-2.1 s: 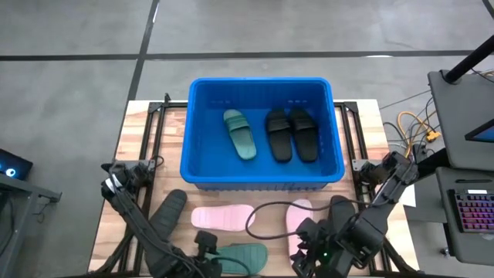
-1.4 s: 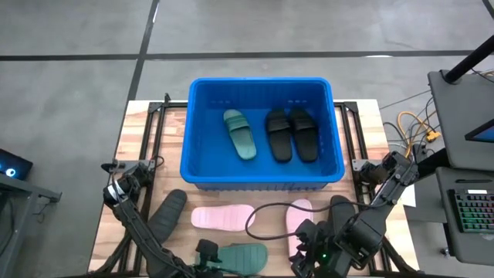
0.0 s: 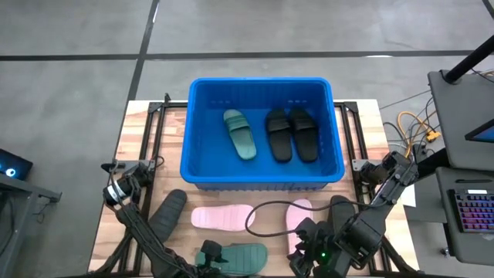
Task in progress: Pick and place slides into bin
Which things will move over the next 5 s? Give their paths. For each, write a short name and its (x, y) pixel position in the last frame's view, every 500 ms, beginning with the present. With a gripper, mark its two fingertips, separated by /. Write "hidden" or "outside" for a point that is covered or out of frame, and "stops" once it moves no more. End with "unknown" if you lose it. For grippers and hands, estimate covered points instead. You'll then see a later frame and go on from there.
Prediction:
green slide: (231, 259) (231, 259) (231, 259) (231, 256) (231, 255) (232, 254) (232, 255) (234, 252) (237, 247) (232, 222) (225, 172)
robot's left gripper: (228, 263)/outside (228, 263)/outside (227, 260)/outside (227, 256)/(222, 274) (228, 249)/(224, 266) (227, 257)/(225, 265) (226, 260)/(225, 265) (228, 261)/(226, 266) (229, 254)/(229, 260) (223, 232)/(225, 236) (213, 174)/(215, 175)
robot's right gripper: (289, 257)/(296, 248) (289, 257)/(296, 248) (289, 257)/(296, 248) (289, 257)/(296, 247) (289, 257)/(296, 247) (289, 256)/(296, 247) (289, 256)/(296, 247) (289, 256)/(296, 247) (289, 257)/(296, 247) (290, 257)/(296, 247) (282, 235)/(287, 223)

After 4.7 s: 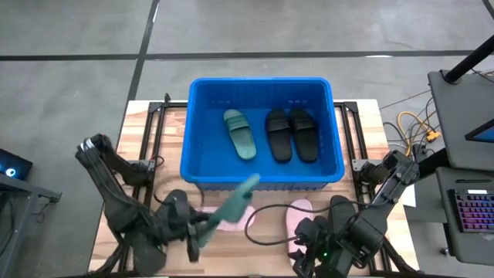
green slide: (229, 210) (222, 146) (235, 117) (233, 125) (230, 116) (233, 120) (230, 125) (228, 128) (227, 130) stops
robot's left gripper: (218, 213)/(220, 217) (215, 152)/(217, 152) (232, 121)/(235, 120) (228, 125)/(231, 124) (226, 115)/(228, 114) (228, 119)/(230, 118) (227, 125)/(229, 124) (223, 128)/(225, 127) (224, 131)/(226, 130) (223, 133)/(227, 131) (220, 134)/(227, 131)
robot's right gripper: (289, 254)/(294, 243) (281, 221)/(285, 207) (297, 188)/(299, 174) (306, 183)/(308, 170) (293, 174)/(295, 163) (290, 160)/(292, 152) (285, 155)/(286, 150) (284, 158)/(285, 154) (284, 161)/(285, 157) stops

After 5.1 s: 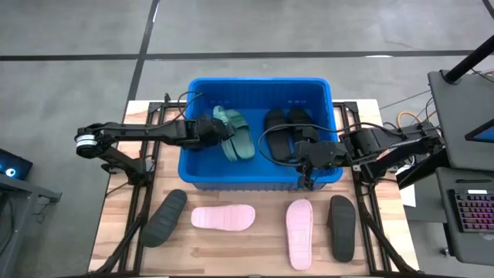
green slide: (225, 133) (222, 137) (218, 141) (211, 147) stops
robot's left gripper: (219, 137)/(227, 133) (217, 143)/(227, 139) (210, 142)/(221, 139) (210, 140)/(221, 137) (229, 133)/(241, 135) (231, 120)/(238, 129) (230, 119)/(235, 129) (231, 120)/(237, 130) (230, 126)/(235, 135) (229, 124)/(233, 133) (233, 126)/(234, 128)

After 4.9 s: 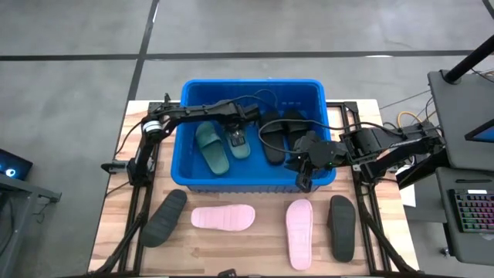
green slide: (235, 131) (241, 134) (246, 135) stops
robot's left gripper: (232, 125)/(234, 129) (240, 127)/(240, 128) (245, 126)/(245, 127) (245, 126)/(245, 127) (245, 125)/(246, 130) (239, 119)/(241, 130) (220, 131)/(224, 141) (213, 133)/(217, 143) (212, 137)/(216, 147) (211, 134)/(215, 144) (211, 135)/(214, 141)

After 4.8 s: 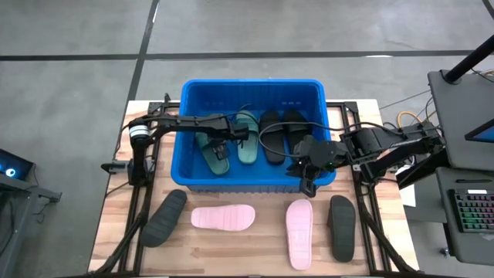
green slide: (211, 147) (214, 141) (216, 135) (219, 129) (221, 126) (222, 126) (223, 125) (222, 125) (221, 127) (223, 129) (225, 130)
robot's left gripper: (211, 134)/(215, 143) (212, 137)/(213, 137) (217, 128)/(217, 128) (221, 120)/(221, 120) (225, 118)/(225, 118) (224, 120)/(224, 120) (225, 118)/(225, 118) (227, 120)/(227, 120) (228, 120)/(228, 120) (229, 119)/(229, 124) (226, 113)/(226, 122)

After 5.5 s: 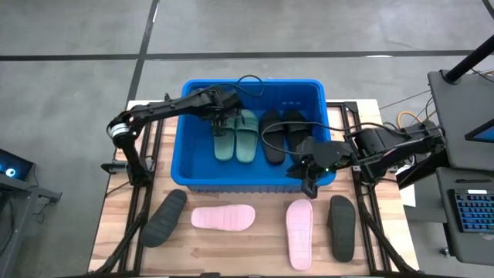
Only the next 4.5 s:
robot's left gripper: (219, 107)/(220, 117) (218, 120)/(221, 129) (232, 157)/(235, 169) (232, 196)/(234, 208) (213, 211)/(214, 224) (208, 219)/(210, 232) (209, 220)/(211, 233) (212, 214)/(214, 227) stops
robot's right gripper: (287, 175)/(287, 172) (303, 170)/(303, 169) (318, 170)/(318, 170) (323, 208)/(323, 208) (318, 235)/(318, 235) (318, 241)/(318, 241) (319, 245)/(319, 245) (319, 255)/(323, 252) (310, 256)/(320, 251) (302, 249)/(312, 244)

